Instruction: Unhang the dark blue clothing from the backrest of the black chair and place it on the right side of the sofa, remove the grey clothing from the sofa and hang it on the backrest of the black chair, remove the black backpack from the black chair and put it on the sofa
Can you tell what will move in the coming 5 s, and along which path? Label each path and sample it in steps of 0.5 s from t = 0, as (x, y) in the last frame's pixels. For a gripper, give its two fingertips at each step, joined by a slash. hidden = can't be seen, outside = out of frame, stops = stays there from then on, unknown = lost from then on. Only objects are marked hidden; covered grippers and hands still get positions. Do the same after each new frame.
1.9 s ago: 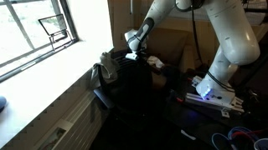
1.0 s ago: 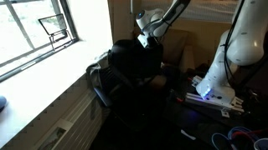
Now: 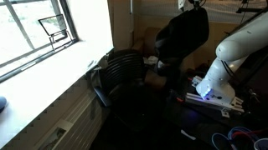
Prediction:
black backpack: (182, 35) (180, 32) (177, 32) (168, 41) (167, 45) (163, 47) (158, 49) (153, 51) (158, 50) (165, 50) (169, 44)
gripper: (198, 13)/(197, 11) (196, 12)/(196, 10) (192, 5)/(192, 3) (179, 20)/(178, 18) (179, 24)/(179, 22) (174, 32)/(174, 30) (162, 34)/(162, 33) (161, 36)/(160, 35) (174, 32)/(172, 32) (174, 30)/(172, 30) (181, 21)/(178, 21)

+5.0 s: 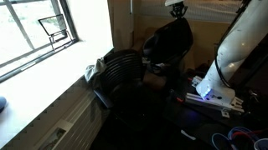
black backpack: (169, 44) (170, 55) (170, 65) (170, 69) stops
gripper: (181, 21)/(178, 21) (184, 16)/(181, 17) (185, 17)/(183, 18) (185, 21)/(180, 22) (184, 30)/(174, 34) (184, 29)/(174, 32) (173, 38)/(164, 40) (174, 40)/(164, 42) (164, 50)/(154, 52) (164, 52)/(155, 56) (172, 55)/(164, 60)

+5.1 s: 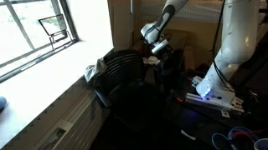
black backpack: (170, 69) (170, 69) (170, 69) (169, 70) (169, 73) (170, 78) (171, 82) stops
gripper: (172, 55)/(164, 61) (170, 56)/(162, 61) (169, 58)/(161, 61) (168, 60)/(159, 63) (166, 61)/(158, 64) (173, 61)/(165, 66) (175, 60)/(167, 67) (174, 62)/(166, 68) (172, 65)/(164, 68) (174, 66)/(165, 69) (174, 70)/(167, 73)

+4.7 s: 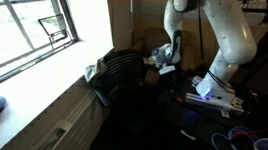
black backpack: (171, 83) (171, 83) (172, 81) (174, 78) (175, 73) (176, 68) (175, 63) (174, 57) (174, 53) (177, 47) (177, 47)
gripper: (174, 69)/(166, 72) (176, 70)/(171, 72) (178, 67)/(176, 68) (177, 63)/(177, 63) (185, 52)/(184, 52) (186, 50)/(186, 50) (188, 42)/(188, 42) (183, 38)/(184, 38) (183, 35)/(183, 35) (187, 27)/(188, 28) (185, 28)/(185, 28)

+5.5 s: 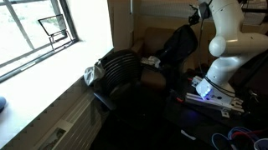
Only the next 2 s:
black backpack: (178, 46) (175, 51) stops
gripper: (188, 27)/(189, 27) (188, 28)/(190, 29) (185, 21)/(190, 22) (180, 4)/(185, 5) outside/(176, 1)

